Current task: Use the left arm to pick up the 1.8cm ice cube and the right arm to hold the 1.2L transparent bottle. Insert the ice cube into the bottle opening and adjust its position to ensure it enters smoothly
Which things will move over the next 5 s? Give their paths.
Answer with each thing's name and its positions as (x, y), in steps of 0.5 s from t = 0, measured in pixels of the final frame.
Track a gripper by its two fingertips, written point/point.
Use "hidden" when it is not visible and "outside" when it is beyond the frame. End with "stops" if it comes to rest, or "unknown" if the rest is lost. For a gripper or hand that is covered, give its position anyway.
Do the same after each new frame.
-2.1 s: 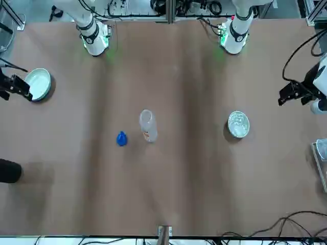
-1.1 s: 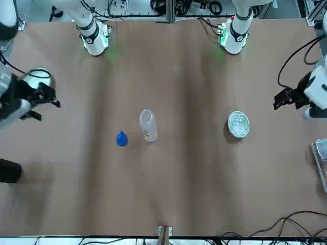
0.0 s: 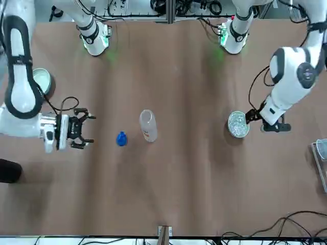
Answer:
left gripper: (96, 118)/(93, 141) (116, 123)/(116, 145) (130, 123)/(130, 143) (134, 121)/(135, 140) (137, 118)/(138, 138) (139, 118)/(141, 137) (142, 117)/(144, 137) (144, 117)/(147, 136) (146, 118)/(148, 136) (147, 119)/(150, 136) (147, 120)/(149, 137)
right gripper: (247, 124)/(260, 122) (240, 128)/(249, 126) (235, 130)/(243, 128) (232, 130)/(239, 128) (231, 130)/(238, 128) (231, 129)/(238, 128) (231, 129)/(238, 128) (231, 129)/(238, 128) (232, 129)/(238, 128) stops

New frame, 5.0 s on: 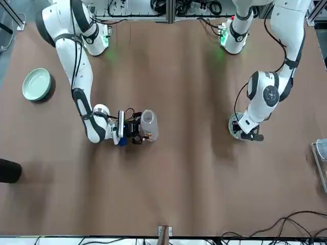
right gripper: (235, 131)/(239, 129) (237, 131)/(241, 129) (239, 129)/(243, 128) (237, 129)/(241, 127) (232, 127)/(236, 126) (214, 121)/(219, 120) (191, 116)/(196, 115) (172, 115)/(176, 114) (152, 114)/(157, 113) (142, 113)/(147, 112) (141, 113)/(146, 112)

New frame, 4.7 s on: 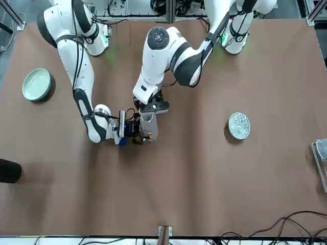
left gripper: (148, 120)/(150, 137) (148, 120)/(150, 137) (148, 120)/(150, 137) (148, 120)/(150, 137) (147, 121)/(149, 138) (143, 122)/(145, 141) (139, 123)/(139, 142) (124, 123)/(124, 145) (106, 119)/(104, 143) (87, 115)/(85, 138) (69, 117)/(59, 137)
right gripper: (141, 112)/(145, 111) (142, 113)/(146, 112) (142, 115)/(147, 113) (142, 116)/(148, 114) (141, 116)/(150, 115) (153, 118)/(164, 117) (180, 117)/(195, 116) (217, 107)/(237, 106) (241, 99)/(262, 98) (261, 92)/(284, 91) (268, 92)/(291, 91)

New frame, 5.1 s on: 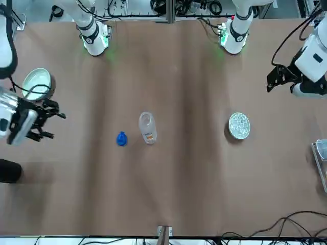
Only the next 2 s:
left gripper: (65, 117)/(53, 137) (40, 112)/(20, 120) (31, 107)/(9, 109) (26, 104)/(2, 103) (27, 104)/(3, 103)
right gripper: (268, 92)/(292, 92) (274, 93)/(298, 93) stops

